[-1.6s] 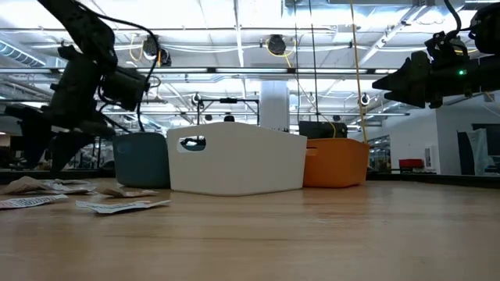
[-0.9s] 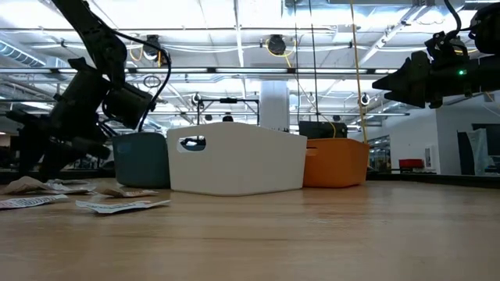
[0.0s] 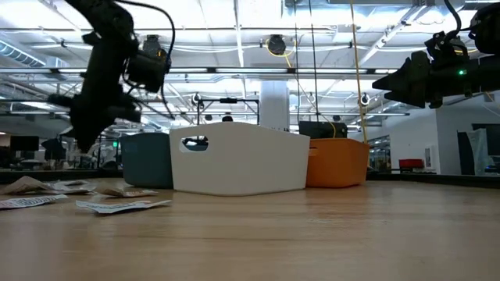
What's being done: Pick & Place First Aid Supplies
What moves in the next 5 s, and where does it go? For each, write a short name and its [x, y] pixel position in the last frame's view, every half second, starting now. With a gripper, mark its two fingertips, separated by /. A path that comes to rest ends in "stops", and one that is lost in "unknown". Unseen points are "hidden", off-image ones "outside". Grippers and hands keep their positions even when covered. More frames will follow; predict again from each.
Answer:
thin wrapped bandage: [87, 148] [150, 134] [212, 119] [274, 105] hidden hidden hidden hidden hidden hidden hidden
robot's left gripper: [79, 152]/[79, 152] [138, 119]/[138, 119] [208, 114]/[208, 114] [274, 110]/[274, 110] [317, 130]/[317, 130] [312, 146]/[315, 146] [286, 133]/[297, 132] [228, 106]/[234, 100] [143, 91]/[121, 74] outside outside

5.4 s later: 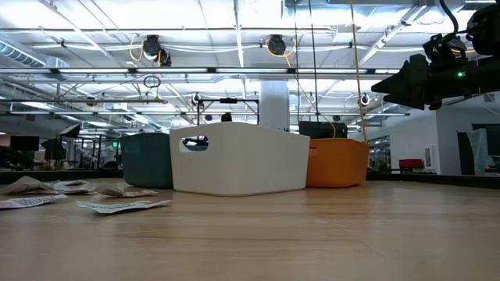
beige wrapped bandage: hidden hidden hidden hidden [25, 51] [121, 104] [210, 107] [272, 122] [305, 127] hidden hidden
robot's left gripper: outside outside outside outside [45, 64]/[45, 64] [120, 114]/[120, 114] [223, 109]/[223, 109] [287, 117]/[287, 117] [318, 129]/[318, 129] [313, 135]/[321, 129] [294, 137]/[311, 123]

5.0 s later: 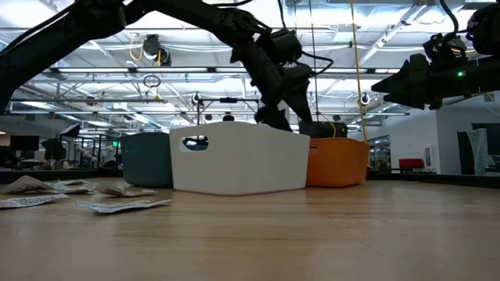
small gray sachet: hidden hidden hidden hidden hidden hidden hidden hidden hidden [124, 135] [160, 119]
robot's left gripper: [294, 137]/[311, 123] [238, 123]/[256, 109] [200, 116]/[215, 106] [159, 131]/[176, 129] [137, 136]/[157, 137] [130, 167]/[152, 169] [127, 182]/[149, 184] [134, 184]/[138, 184] [126, 172]/[127, 172] [111, 140]/[111, 140] [154, 124]/[154, 124]

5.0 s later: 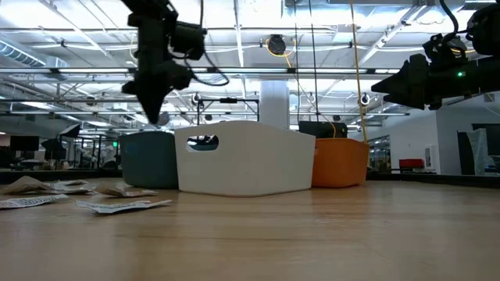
small gray sachet: [160, 119] [190, 103] hidden hidden hidden hidden hidden hidden hidden hidden hidden
robot's left gripper: [154, 124]/[154, 124] [182, 109]/[182, 109] [173, 149]/[173, 149] [167, 159]/[169, 159] [171, 151]/[179, 146] [177, 131]/[186, 125] [160, 137]/[172, 134] [149, 165]/[161, 164] [140, 182]/[148, 182] [152, 174]/[152, 173] [166, 115]/[166, 114]

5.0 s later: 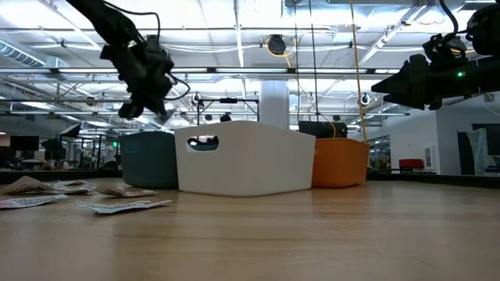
white first aid packet: [164, 116] [160, 117] [172, 114] [209, 105] [241, 98] hidden hidden hidden hidden hidden hidden
robot's left gripper: [166, 115]/[166, 114] [166, 103]/[166, 103] [155, 123]/[155, 123] [207, 109]/[207, 109] [238, 121]/[238, 121] [240, 146]/[242, 146] [237, 130]/[245, 123] [217, 111]/[229, 105] [185, 122]/[201, 119] [163, 128]/[179, 126] [166, 158]/[183, 158]

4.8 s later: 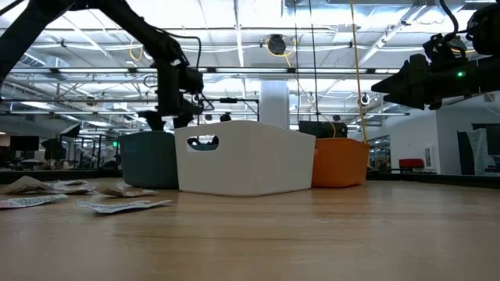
robot's left gripper: [162, 146]/[179, 146] [160, 173]/[177, 174] [160, 181]/[169, 182] [164, 181]/[164, 181] [170, 146]/[170, 146] [195, 124]/[195, 124] [239, 121]/[239, 121] [250, 141]/[250, 141] [251, 156]/[253, 156] [248, 143]/[259, 142] [230, 132]/[245, 128]

